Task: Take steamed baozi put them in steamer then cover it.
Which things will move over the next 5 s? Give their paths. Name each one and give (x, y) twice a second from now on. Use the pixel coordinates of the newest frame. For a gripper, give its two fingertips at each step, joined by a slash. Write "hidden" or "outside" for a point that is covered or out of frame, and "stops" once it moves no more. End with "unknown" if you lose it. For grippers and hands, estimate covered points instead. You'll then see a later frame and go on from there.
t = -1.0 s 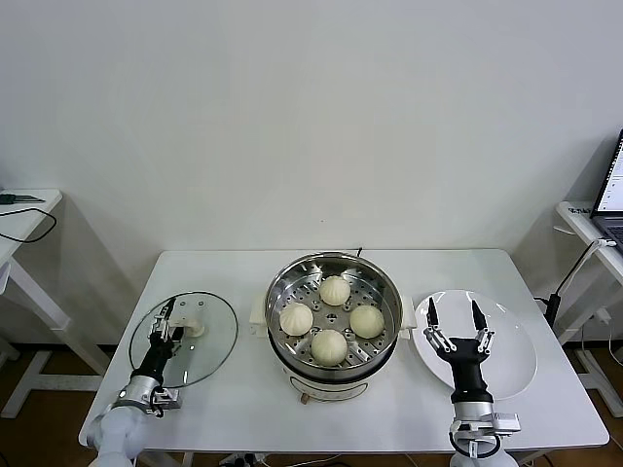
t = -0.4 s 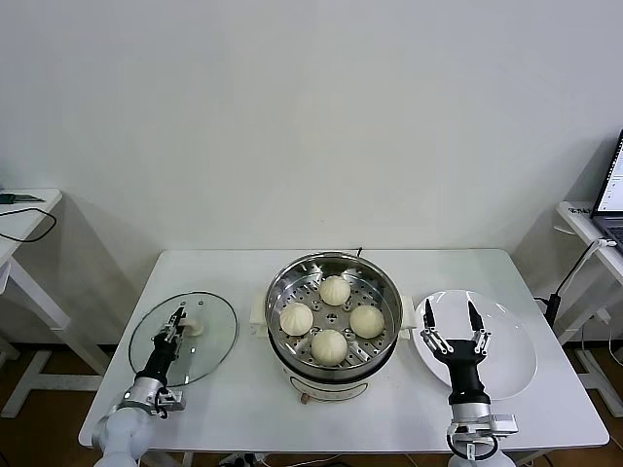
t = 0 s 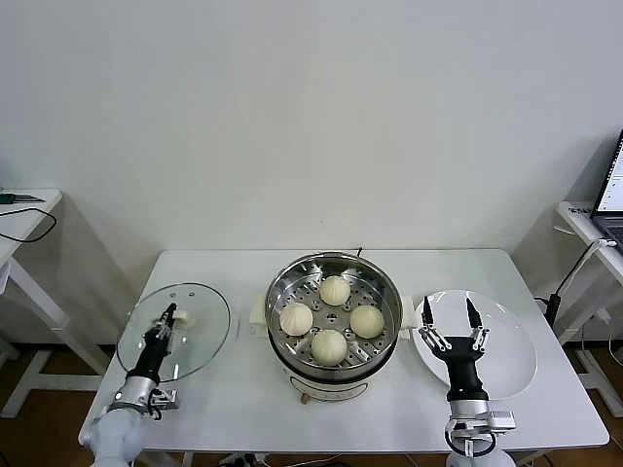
glass lid with white handle: (173, 331) (161, 314) (184, 302) (252, 294) (294, 295) (319, 299) (331, 305) stops
robot's left gripper: (176, 304)/(177, 307) (141, 284)/(143, 287) (176, 267)/(178, 270) (247, 257)/(249, 261) (293, 258)/(294, 262) (320, 263)/(320, 267) (334, 268)/(334, 271) (335, 270)/(335, 274) (341, 273)/(340, 276) stops
robot's right gripper: (471, 301)/(430, 299) (472, 299)/(431, 297) (485, 303)/(444, 300) (508, 306)/(466, 300) (510, 308)/(468, 302) (509, 311)/(467, 305) (506, 312)/(464, 306) (505, 313)/(463, 307) (503, 313)/(461, 308) stops

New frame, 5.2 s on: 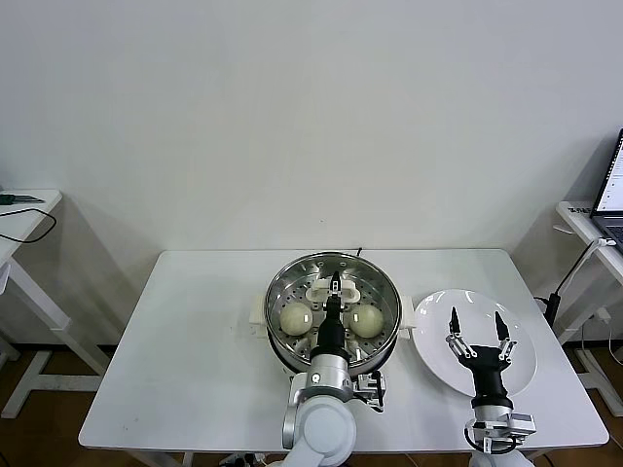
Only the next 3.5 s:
robot's left gripper: (337, 274)/(337, 278) (337, 273)/(337, 280) (330, 273)/(330, 295) (294, 273)/(306, 300) (197, 277)/(239, 297) (164, 299)/(212, 310) (150, 305)/(200, 313) unknown
robot's right gripper: (499, 313)/(458, 308) (499, 312)/(458, 307) (497, 311)/(456, 307) (497, 309)/(456, 305) (501, 300)/(459, 297) (495, 291)/(453, 289) (491, 292)/(449, 290) unknown

